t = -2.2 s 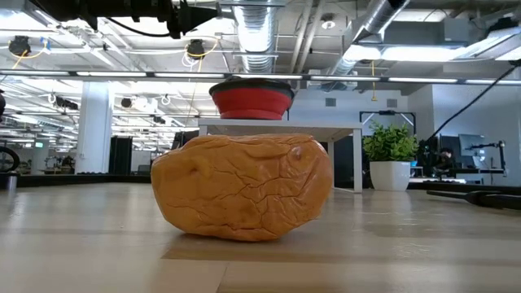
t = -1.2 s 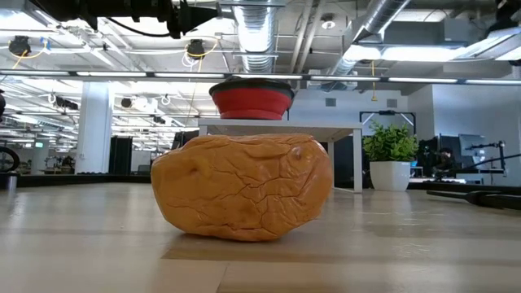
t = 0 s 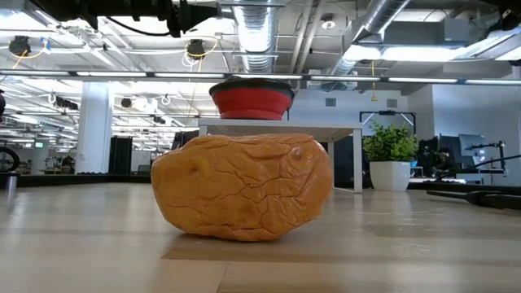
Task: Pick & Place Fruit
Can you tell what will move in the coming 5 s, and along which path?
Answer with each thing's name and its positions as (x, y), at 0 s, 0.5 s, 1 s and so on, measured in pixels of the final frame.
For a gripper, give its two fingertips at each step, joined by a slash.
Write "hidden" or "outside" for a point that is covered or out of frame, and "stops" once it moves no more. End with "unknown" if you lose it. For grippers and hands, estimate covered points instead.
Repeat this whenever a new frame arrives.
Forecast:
robot's left gripper: (218, 9)/outside outside outside outside outside outside (300, 1)/outside (292, 3)/outside (307, 32)/(261, 20) (297, 74)/(228, 91) (290, 131)/(216, 159)

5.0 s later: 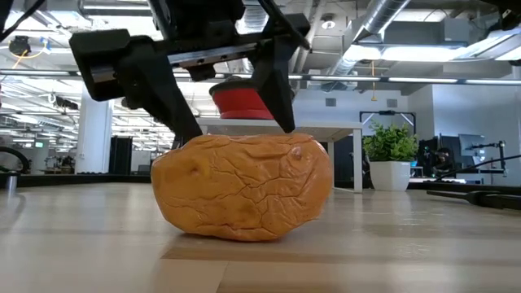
small dark fruit: hidden hidden hidden hidden hidden (280, 3) (239, 11) hidden hidden hidden hidden
robot's left gripper: (290, 131)/(216, 159) (277, 166)/(199, 192) (281, 179)/(197, 211) (274, 188)/(214, 214) (285, 168)/(245, 192) (291, 4)/(298, 2) (241, 11)/(252, 1) (234, 59)/(247, 53) (227, 78)/(240, 74) (223, 83)/(237, 80) (224, 59)/(242, 52)

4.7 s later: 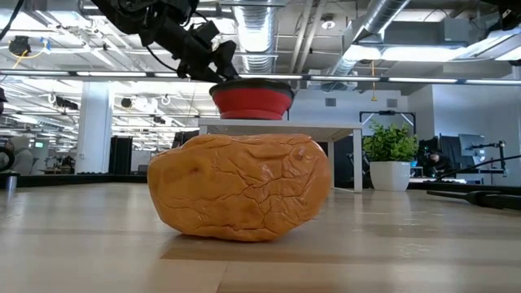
orange-brown bread roll: (239, 187) (239, 187) (239, 187) (239, 187) (239, 187) (239, 187) (239, 187) (239, 187) (239, 187) (239, 187) (261, 185)
robot's left gripper: (223, 82)/(238, 79) (222, 40)/(239, 29) outside outside outside outside outside outside outside (248, 79)/(228, 28) (245, 174)/(218, 153)

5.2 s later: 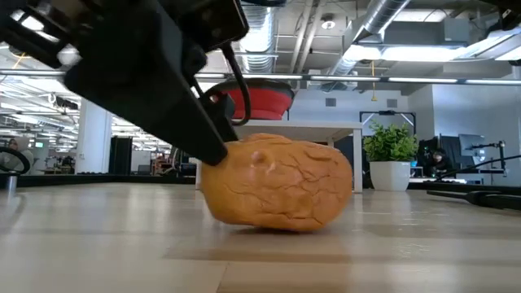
orange-brown bread roll: (276, 183) (291, 177) (305, 168) (309, 151) hidden hidden (267, 42) (268, 55) (270, 67) (277, 77) (279, 79)
robot's left gripper: (254, 175)/(227, 160) (271, 195)/(251, 183) (280, 181)/(264, 173) (298, 142)/(288, 127) outside outside (254, 40)/(264, 33) (256, 67)/(268, 62) (256, 78)/(267, 75) (254, 79)/(267, 77) (247, 54)/(262, 50)

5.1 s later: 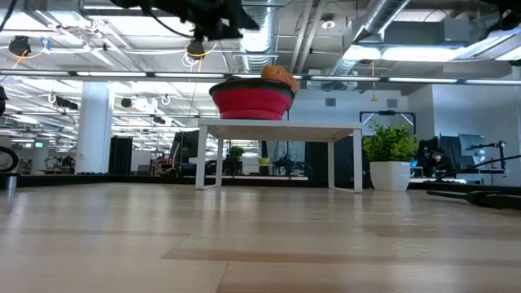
robot's left gripper: (244, 39)/(259, 32) outside outside (155, 34)/(154, 34) (145, 59)/(145, 59) (146, 64)/(146, 64) (147, 62)/(147, 62) stops
robot's right gripper: outside outside outside outside outside outside outside outside (378, 23)/(378, 24) (455, 106)/(455, 106) outside

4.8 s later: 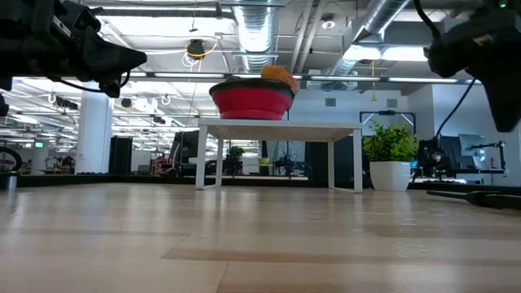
black kitchen utensil: (484, 199) (484, 199) (484, 199) (478, 199) (469, 189) (442, 144) (391, 117) (341, 91) (319, 108) (326, 120) (326, 120)
robot's right gripper: (502, 132)/(502, 132) outside (508, 202)/outside outside outside (457, 139)/(462, 145) (364, 75)/(368, 82) (342, 94)/(348, 98) (317, 108)/(323, 112) (315, 124)/(322, 128) (313, 125)/(324, 131)

